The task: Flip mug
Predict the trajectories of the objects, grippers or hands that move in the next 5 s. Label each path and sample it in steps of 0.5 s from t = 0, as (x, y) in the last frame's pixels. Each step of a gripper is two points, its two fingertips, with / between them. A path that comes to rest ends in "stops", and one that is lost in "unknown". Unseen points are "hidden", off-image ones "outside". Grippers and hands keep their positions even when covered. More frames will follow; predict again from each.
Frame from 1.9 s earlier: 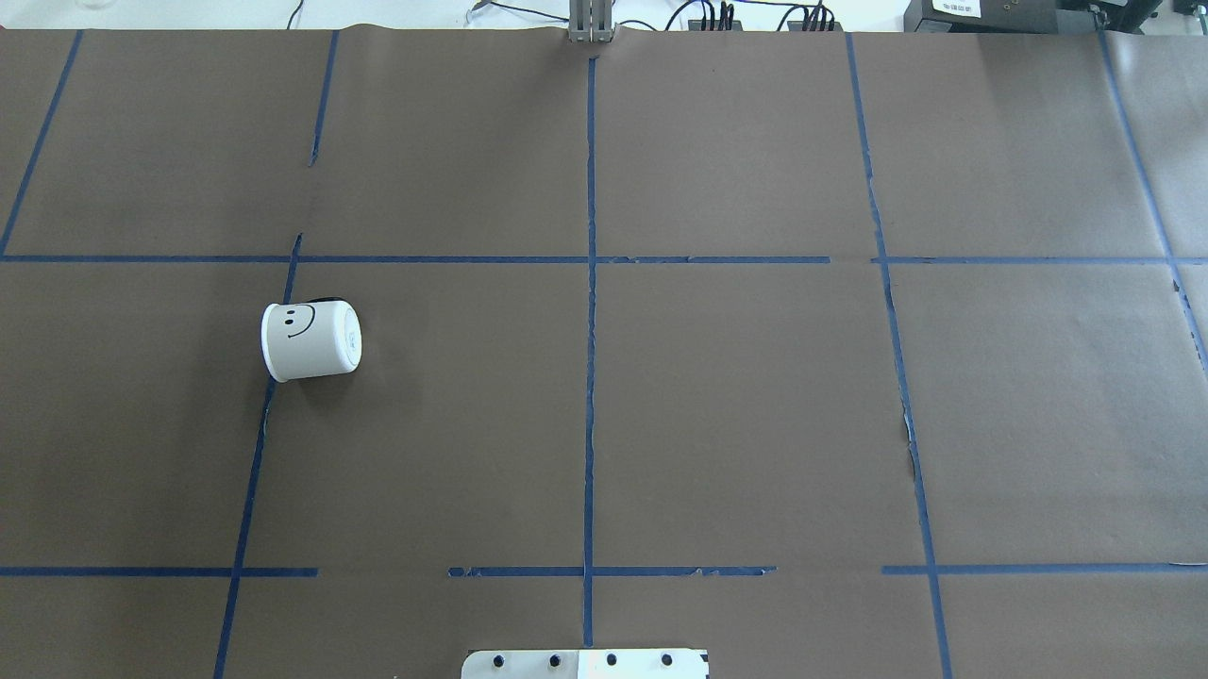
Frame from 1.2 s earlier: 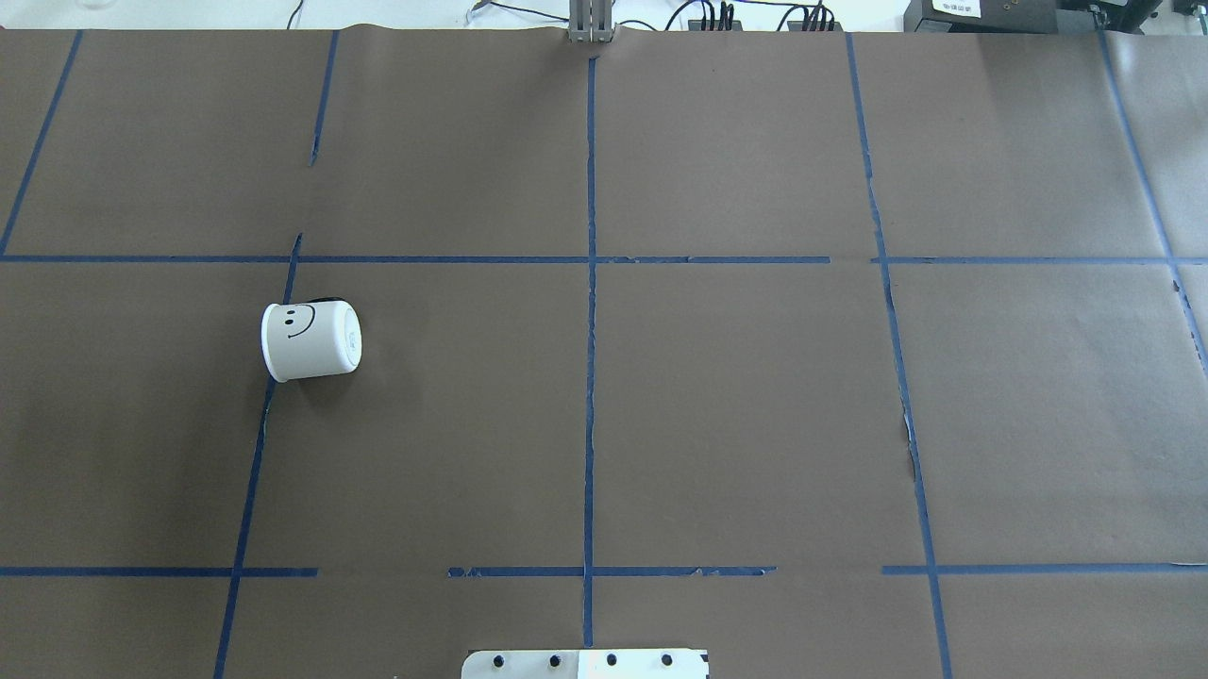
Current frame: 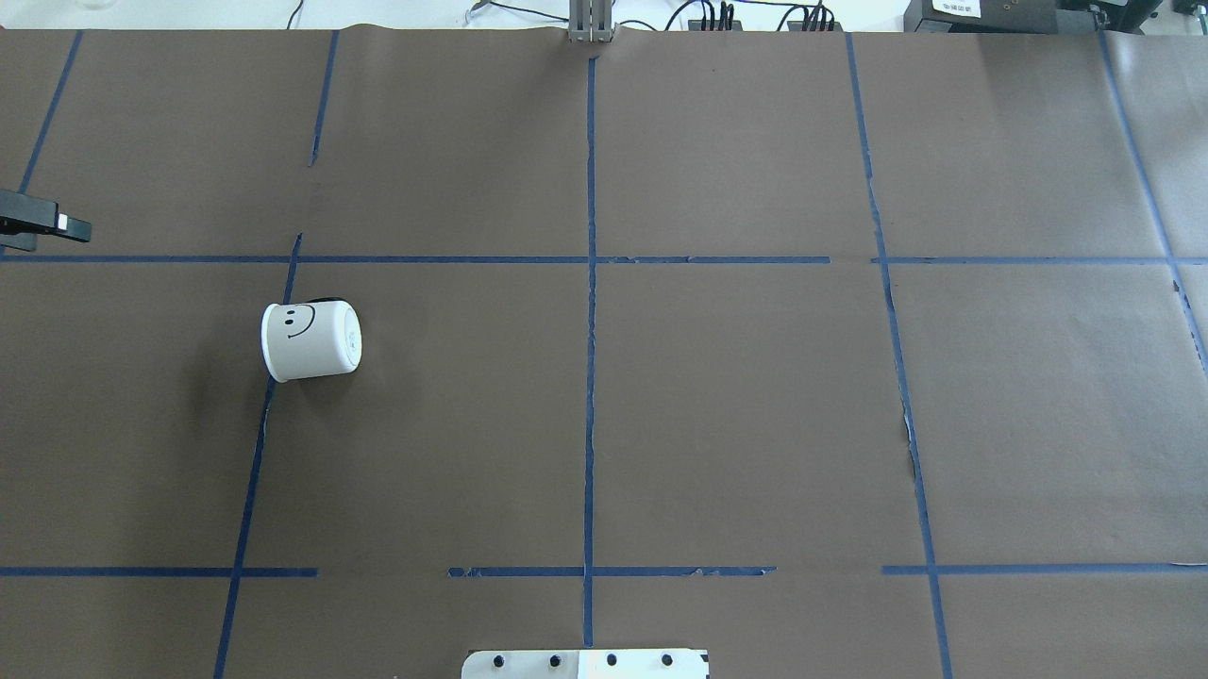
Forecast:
robot's left gripper: (30, 243)/(81, 235) (112, 291)/(148, 273) (148, 309)/(171, 285) (181, 332)/(193, 306) (208, 338)/(211, 308) (247, 344)/(251, 315) (275, 341)/(282, 312) (296, 334)/(305, 305) (308, 328)/(314, 313) (314, 324)/(317, 314) (320, 318)/(321, 315)

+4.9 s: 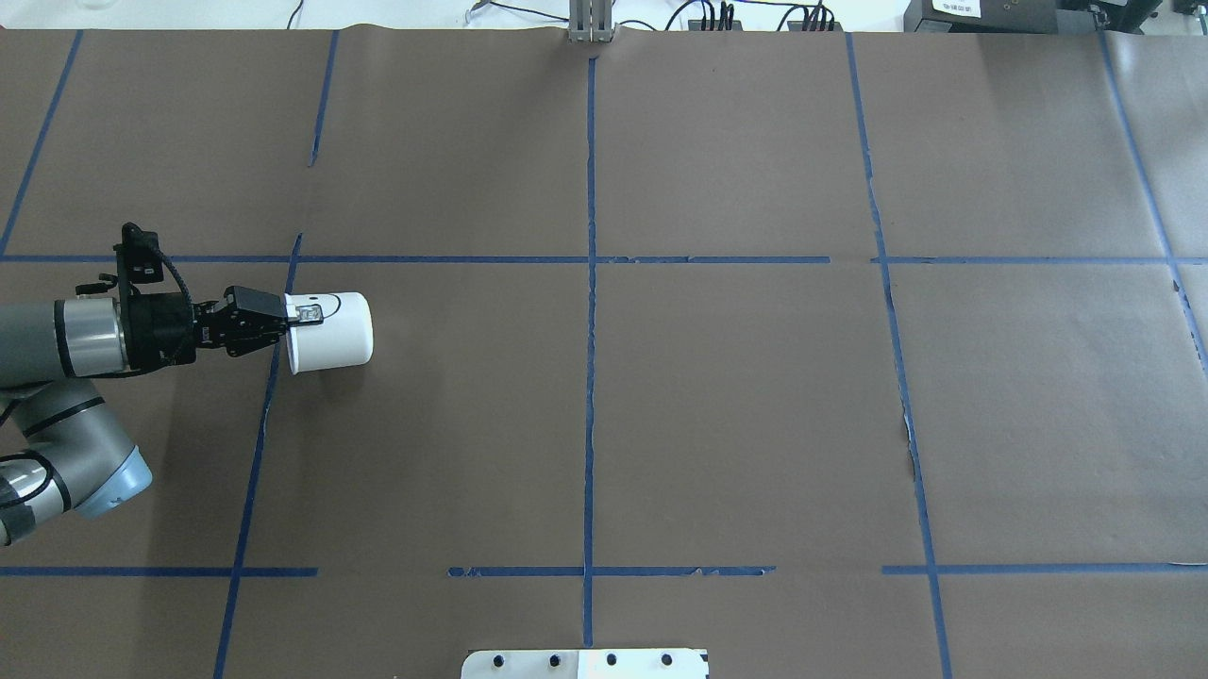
white smiley-face mug: (328, 332) (351, 324) (384, 313) (435, 295) (491, 274) (543, 291) (597, 306) hidden hidden (597, 355) (597, 355)
robot's left gripper: (319, 319)/(321, 315) (335, 312)/(336, 310) (383, 298)/(384, 296) (443, 275)/(446, 272) (513, 245)/(518, 243) (573, 274)/(579, 274) (629, 310)/(634, 310) (625, 343)/(629, 344) (620, 355)/(625, 356) (606, 354)/(635, 364) (575, 346)/(648, 370)

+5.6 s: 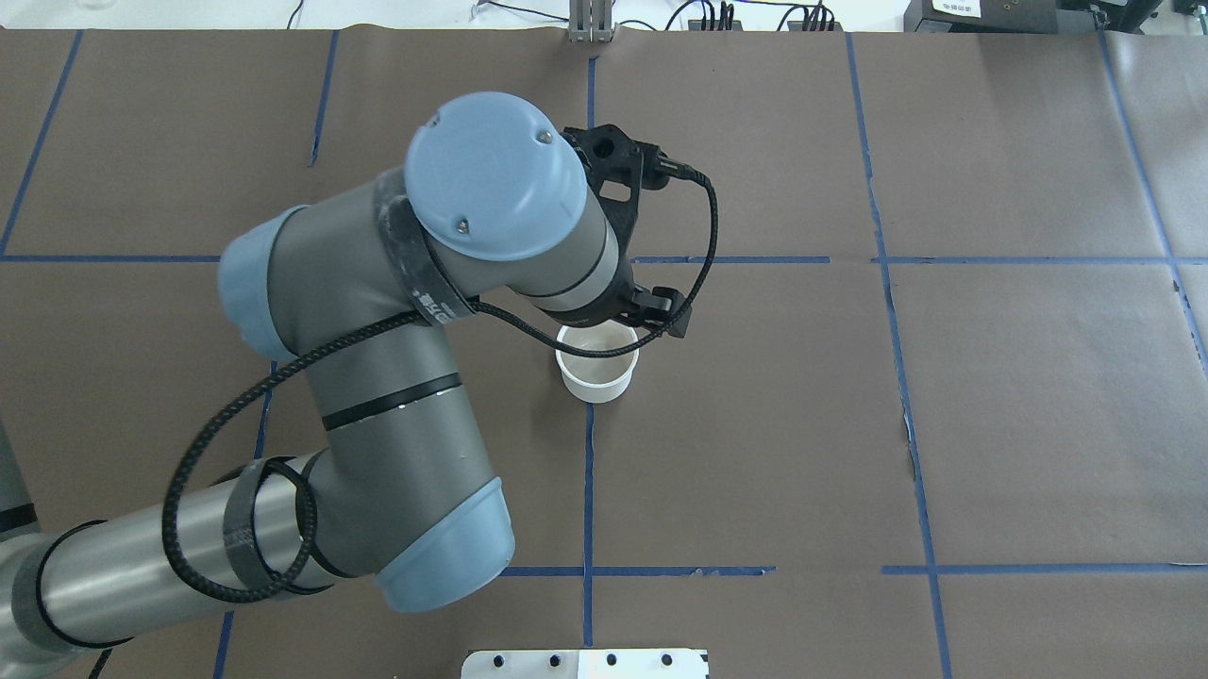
robot's left gripper: (569, 305)/(655, 330) (474, 207)/(562, 220) (295, 117)/(377, 139) (149, 114)/(227, 137) (26, 112)/(110, 126) outside outside outside stops

